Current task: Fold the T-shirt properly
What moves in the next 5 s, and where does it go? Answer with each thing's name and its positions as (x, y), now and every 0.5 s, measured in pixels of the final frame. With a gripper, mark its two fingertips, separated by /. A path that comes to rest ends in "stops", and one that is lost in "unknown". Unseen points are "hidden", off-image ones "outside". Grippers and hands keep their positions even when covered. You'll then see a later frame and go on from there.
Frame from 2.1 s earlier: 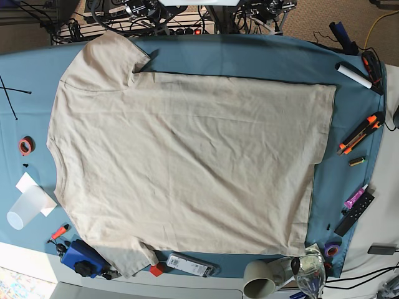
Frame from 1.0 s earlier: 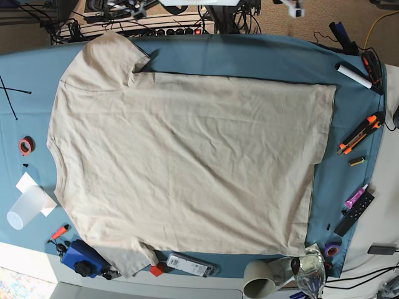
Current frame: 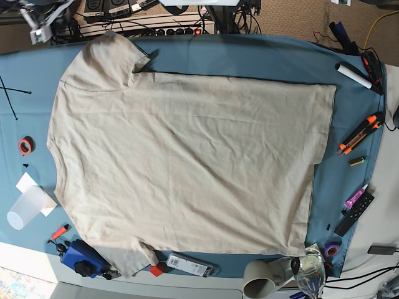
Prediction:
robot's left gripper: outside (318, 28)/(317, 28) (322, 35)/(319, 34) (330, 39)/(311, 31) (330, 44)/(312, 37) (331, 47)/(312, 39) (331, 47)/(312, 40) (331, 47)/(312, 39) (332, 62)/(313, 55) stops
robot's right gripper: (68, 11)/(68, 11) (42, 50)/(42, 50) (59, 33)/(44, 34) (90, 31)/(78, 32) (98, 35)/(87, 34) (114, 36)/(103, 37) (116, 35)/(116, 35) (111, 34)/(110, 34) (100, 33)/(99, 33) (97, 41)/(94, 41) (113, 37)/(106, 38)

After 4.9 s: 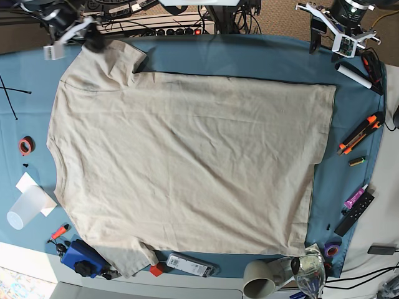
beige T-shirt: (181, 158) (181, 158) (181, 158) (181, 158) (181, 158) (181, 158) (181, 158) (181, 158) (187, 149) (194, 137) (199, 128)
robot's left gripper: (332, 62)/(313, 55) (332, 62)/(313, 55) (327, 59)/(318, 56) (344, 91)/(323, 87) (354, 97)/(335, 99) (350, 98)/(333, 102) (335, 104)/(320, 108) (317, 98)/(304, 101) (310, 90)/(309, 91) (327, 64)/(326, 64) (344, 59)/(343, 59)
robot's right gripper: (105, 40)/(99, 41) (123, 36)/(119, 37) (125, 31)/(124, 31) (108, 35)/(108, 36) (109, 32)/(109, 32) (110, 30)/(109, 30) (110, 29)/(110, 29) (110, 29)/(110, 29) (94, 38)/(93, 38) (85, 19)/(84, 19) (83, 32)/(83, 32)

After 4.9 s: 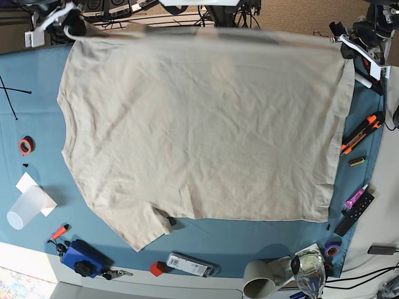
beige T-shirt: (199, 127) (199, 134) (198, 140) (197, 146) (196, 149) (196, 151) (195, 154) (195, 156) (194, 159) stops
robot's left gripper: (347, 58)/(346, 58) (346, 70)/(345, 70) (346, 86)/(345, 86) (352, 97)/(350, 98) (343, 115)/(342, 115) (339, 126)/(338, 126) (329, 140)/(328, 140) (329, 151)/(328, 151) (331, 160)/(330, 160) (329, 165)/(328, 165) (332, 167)/(317, 168)
robot's right gripper: (85, 28)/(84, 28) (77, 47)/(77, 47) (91, 58)/(90, 58) (87, 83)/(86, 83) (80, 90)/(80, 90) (78, 98)/(78, 98) (82, 111)/(81, 111) (93, 126)/(92, 126) (96, 141)/(95, 141) (96, 149)/(95, 149) (88, 155)/(80, 153)

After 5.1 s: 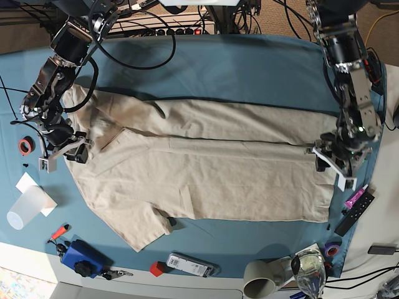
beige T-shirt: (194, 161) (194, 161) (194, 161) (194, 161) (194, 161) (194, 161) (194, 161) (195, 161) (196, 160) (196, 153) (189, 135)
robot's left gripper: (334, 171)/(318, 172) (348, 176)/(333, 178) (359, 132)/(346, 136) (349, 132)/(337, 136) (341, 128)/(329, 132) (335, 128)/(323, 132) (334, 128)/(322, 132) (332, 128)/(324, 130) (333, 127)/(332, 127) (337, 120)/(335, 121) (337, 98)/(336, 98)
robot's right gripper: (89, 156)/(81, 154) (93, 168)/(85, 167) (92, 167)/(84, 166) (83, 164)/(75, 162) (60, 143)/(53, 140) (70, 114)/(63, 111) (88, 103)/(82, 100) (105, 109)/(101, 108) (87, 102)/(86, 102) (78, 94)/(77, 94) (61, 69)/(60, 69)

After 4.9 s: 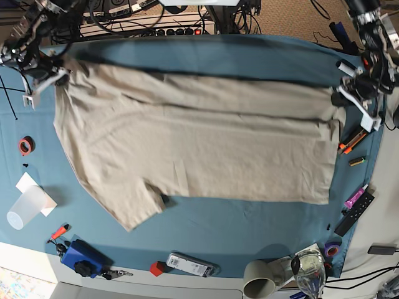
beige T-shirt: (190, 138) (189, 120) (190, 119) (190, 117) (189, 117) (187, 117) (187, 116) (187, 116) (187, 116) (190, 115) (193, 114)
robot's left gripper: (336, 105)/(335, 105) (338, 81)/(337, 81) (339, 75)/(337, 75) (343, 78)/(334, 77) (350, 88)/(340, 86) (350, 96)/(340, 95) (350, 104)/(340, 103) stops
robot's right gripper: (66, 74)/(64, 74) (61, 63)/(59, 63) (61, 61)/(60, 61) (61, 64)/(55, 63) (47, 64)/(40, 63) (41, 93)/(29, 91) (56, 133)/(45, 131) (77, 179)/(66, 177) (92, 164)/(81, 164) (91, 152)/(90, 152) (96, 121)/(95, 122)

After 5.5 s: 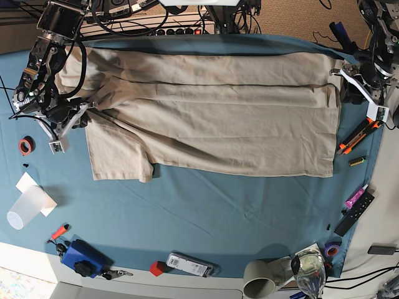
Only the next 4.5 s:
robot's left gripper: (352, 104)/(342, 103) (352, 104)/(342, 102) (353, 105)/(343, 104) (353, 106)/(343, 104) (353, 106)/(343, 105) (354, 138)/(343, 136) (348, 174)/(332, 173) (334, 170)/(321, 170) (322, 168)/(311, 169) (313, 165)/(312, 165)
robot's right gripper: (86, 116)/(81, 117) (78, 148)/(68, 149) (80, 166)/(68, 166) (92, 156)/(82, 154) (111, 154)/(100, 153) (104, 153)/(103, 153) (104, 153)/(103, 153) (103, 153)/(102, 153) (103, 153)/(102, 153) (100, 165)/(99, 165)

